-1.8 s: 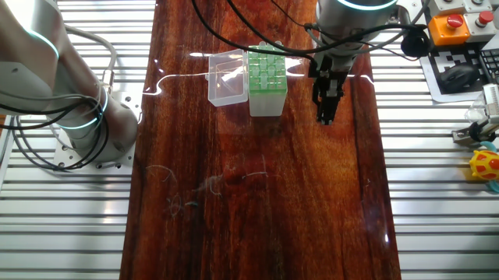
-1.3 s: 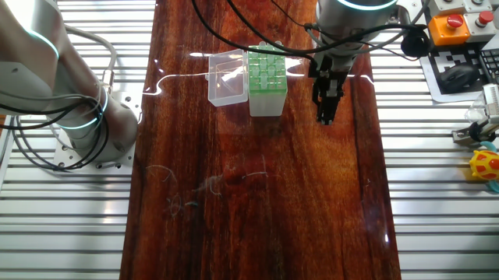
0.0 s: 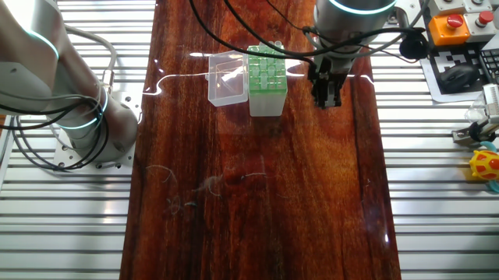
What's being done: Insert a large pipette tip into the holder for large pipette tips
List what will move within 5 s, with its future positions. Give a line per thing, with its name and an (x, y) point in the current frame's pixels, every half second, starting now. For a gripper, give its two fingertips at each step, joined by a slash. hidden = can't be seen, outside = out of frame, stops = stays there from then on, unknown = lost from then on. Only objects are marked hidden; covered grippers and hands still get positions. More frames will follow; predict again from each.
gripper: (317, 99)/(318, 106) (318, 102)/(318, 102) (318, 102)/(318, 102) (318, 102)/(318, 102) (318, 102)/(318, 102) (318, 102)/(318, 102) (318, 102)/(318, 102) (317, 102)/(317, 102) (318, 102)/(318, 102) (318, 102)/(318, 102) (336, 102)/(336, 102)

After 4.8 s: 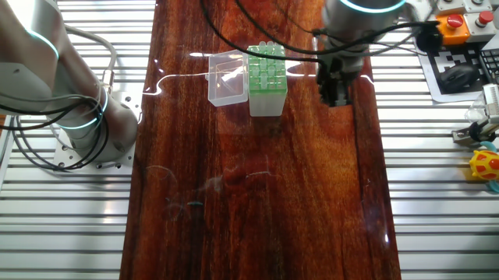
gripper: (326, 101)/(326, 101) (334, 103)/(334, 103) (333, 104)/(333, 104) (331, 90)/(331, 90) (327, 70)/(327, 70) (326, 70)/(326, 70) (329, 54)/(329, 54) (325, 46)/(331, 51) (326, 46)/(332, 50) (324, 43)/(331, 46) (323, 42)/(329, 45)

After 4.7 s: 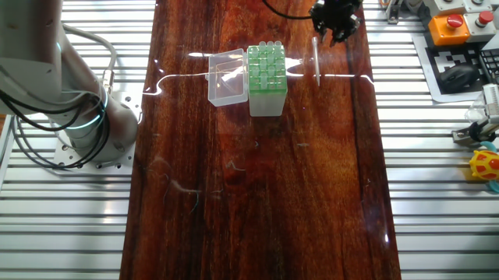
gripper: (323, 43)/(330, 46) (323, 43)/(330, 46) (322, 43)/(329, 46) (317, 50)/(328, 52) (315, 50)/(329, 52) (310, 47)/(324, 49) (307, 44)/(319, 46) (310, 44)/(317, 45) (311, 44)/(317, 45) stops

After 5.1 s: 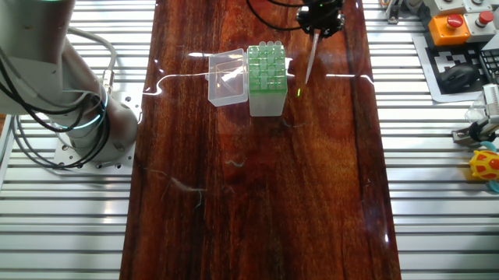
large clear pipette tip: (312, 55) (315, 48) (317, 41) (318, 37) (317, 35) (315, 33) (308, 33) (300, 36) (297, 38) stops
gripper: (314, 40)/(317, 41) (320, 30)/(323, 31) (323, 19)/(327, 21) (324, 20)/(328, 21) (324, 20)/(328, 22) (325, 18)/(328, 19) (317, 10)/(321, 12) (303, 18)/(307, 20) stops

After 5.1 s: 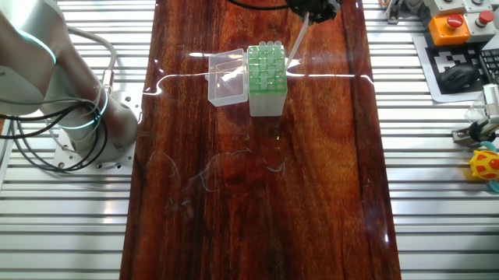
gripper: (305, 21)/(308, 23) (303, 24)/(306, 25) (301, 25)/(305, 26) (301, 24)/(305, 25) (301, 23)/(305, 25) (298, 22)/(302, 24) (298, 23)/(302, 24) (296, 25)/(300, 26) (295, 25)/(301, 27) (288, 15)/(310, 23) (298, 5)/(328, 18)

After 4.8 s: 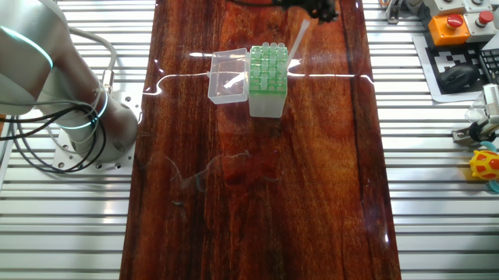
gripper: (288, 11)/(316, 22) (300, 5)/(329, 18) (305, 5)/(329, 16) (302, 6)/(325, 18) (303, 5)/(325, 19) (300, 7)/(320, 22) (292, 10)/(314, 23) (292, 8)/(314, 22) (291, 12)/(314, 24) (292, 16)/(315, 27) (294, 21)/(310, 28)

